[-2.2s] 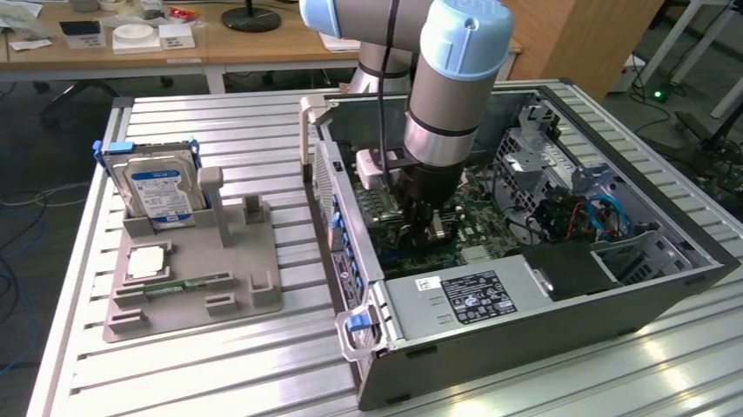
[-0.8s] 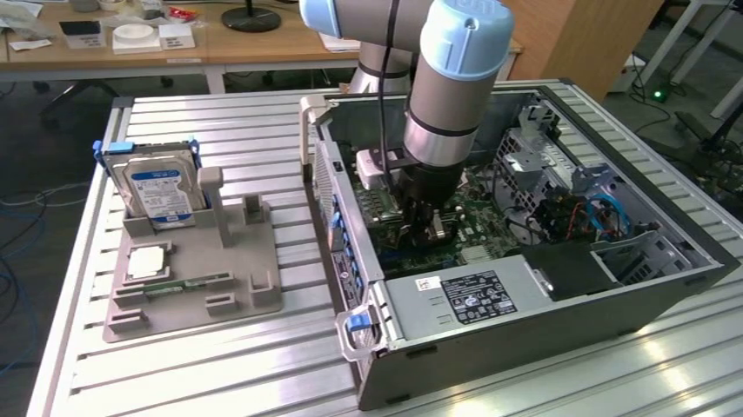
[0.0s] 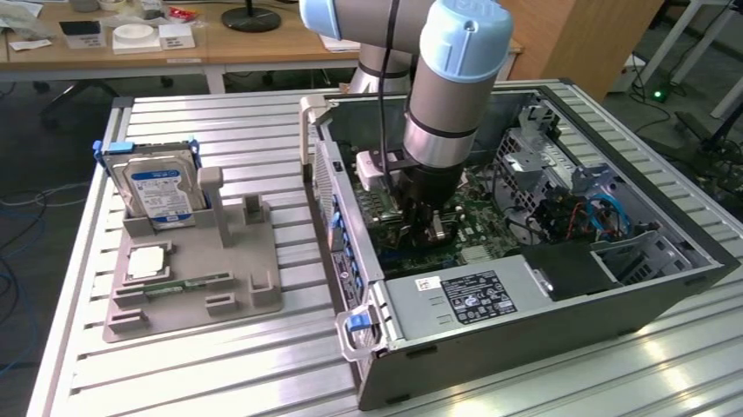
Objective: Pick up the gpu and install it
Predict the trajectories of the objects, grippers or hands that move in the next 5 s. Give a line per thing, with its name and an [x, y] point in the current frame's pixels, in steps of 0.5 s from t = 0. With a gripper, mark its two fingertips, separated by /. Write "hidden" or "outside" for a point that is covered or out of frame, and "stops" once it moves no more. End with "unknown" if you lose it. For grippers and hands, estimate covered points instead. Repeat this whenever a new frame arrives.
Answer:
gripper: [406, 241]/[410, 250] [406, 241]/[410, 250] [406, 241]/[410, 250] [406, 237]/[411, 251] [407, 233]/[413, 246] [409, 226]/[415, 240] [411, 220]/[418, 233] [414, 213]/[420, 226] [415, 208]/[422, 222] [417, 212]/[420, 218] [418, 215]/[418, 215]

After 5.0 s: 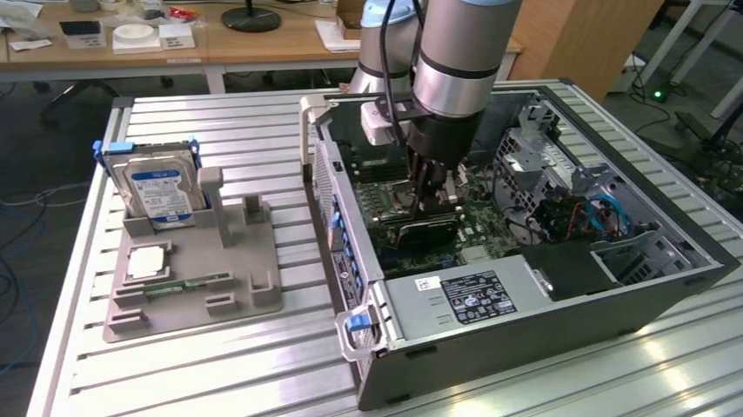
gripper: [418, 215]/[418, 215] [418, 215]/[418, 215] [418, 215]/[418, 215] [418, 215]/[418, 215] [410, 216]/[410, 217] [401, 218]/[401, 218] [397, 220]/[397, 220] [389, 221]/[389, 221] [386, 219]/[386, 220] stops

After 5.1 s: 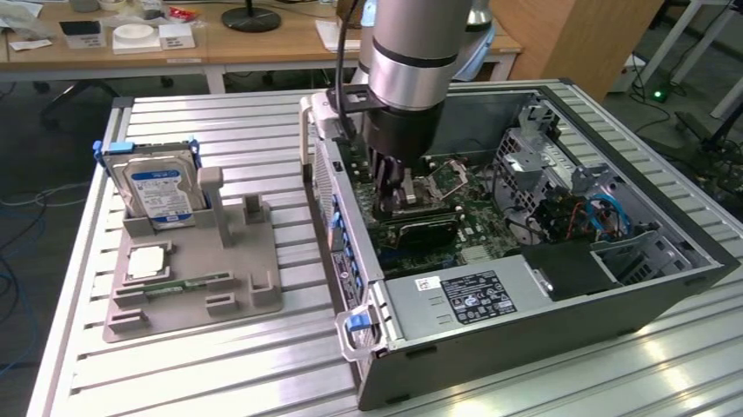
gripper: [381, 216]/[381, 217] [379, 215]/[379, 216] [374, 211]/[374, 211] [366, 209]/[367, 209] [363, 209]/[363, 210] stops

